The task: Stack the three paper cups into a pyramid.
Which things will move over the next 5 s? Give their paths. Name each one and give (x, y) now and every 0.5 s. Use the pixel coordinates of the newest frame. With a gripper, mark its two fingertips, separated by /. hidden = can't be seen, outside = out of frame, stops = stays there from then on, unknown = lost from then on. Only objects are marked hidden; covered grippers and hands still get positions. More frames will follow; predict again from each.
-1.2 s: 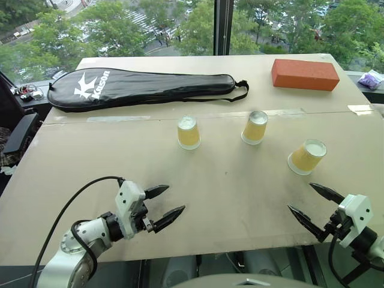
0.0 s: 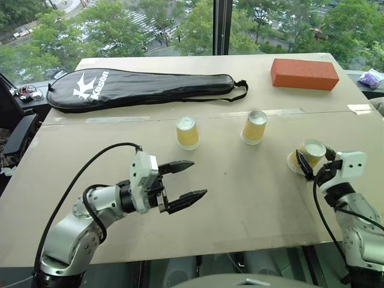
yellow paper cup: (307, 157) (279, 158) (233, 162) (228, 164) stops
yellow paper cup: (254, 128) (254, 128) (254, 128) (254, 128) (254, 128) (254, 128) (256, 126) (267, 122) (266, 142) (264, 153) (263, 160)
left gripper: (194, 163)/(208, 190) (184, 167)/(199, 193) (172, 176)/(186, 201) (170, 176)/(185, 202) (169, 175)/(184, 201) (169, 173)/(184, 200) (169, 171)/(185, 198) (172, 167)/(188, 195) (174, 169)/(188, 198) stops
right gripper: (296, 149)/(321, 145) (270, 155)/(290, 147) (224, 165)/(241, 148) (223, 160)/(238, 143) (234, 143)/(250, 126) (245, 125)/(263, 110) (248, 123)/(263, 111) (258, 121)/(275, 106) (257, 144)/(274, 124) (255, 155)/(271, 135) (253, 162)/(269, 142)

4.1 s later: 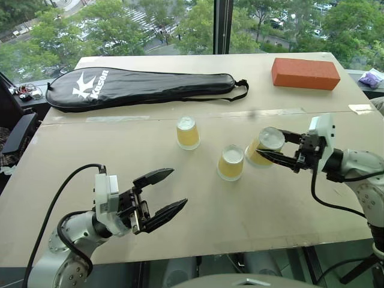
yellow paper cup: (265, 148) (264, 155) (262, 162) (260, 169) (258, 168) (256, 167) (254, 164) (256, 164) stops
yellow paper cup: (188, 133) (188, 133) (188, 133) (188, 133) (188, 133) (188, 133) (188, 133) (188, 133) (188, 133) (192, 131) (219, 120)
left gripper: (175, 169)/(188, 199) (174, 170)/(187, 199) (173, 171)/(186, 200) (171, 170)/(184, 200) (170, 173)/(183, 202) (168, 175)/(182, 203) (167, 176)/(181, 204) (161, 158)/(179, 180) (155, 140)/(176, 155) (175, 127)/(189, 136) (211, 112)/(219, 122)
right gripper: (256, 150)/(272, 129) (254, 156)/(270, 136) (253, 163)/(269, 143) (250, 170)/(265, 151) (248, 169)/(262, 151) (246, 169)/(260, 150) (245, 166)/(258, 148) (250, 164)/(263, 141) (254, 161)/(267, 134) (271, 175)/(285, 142) (286, 182)/(305, 150)

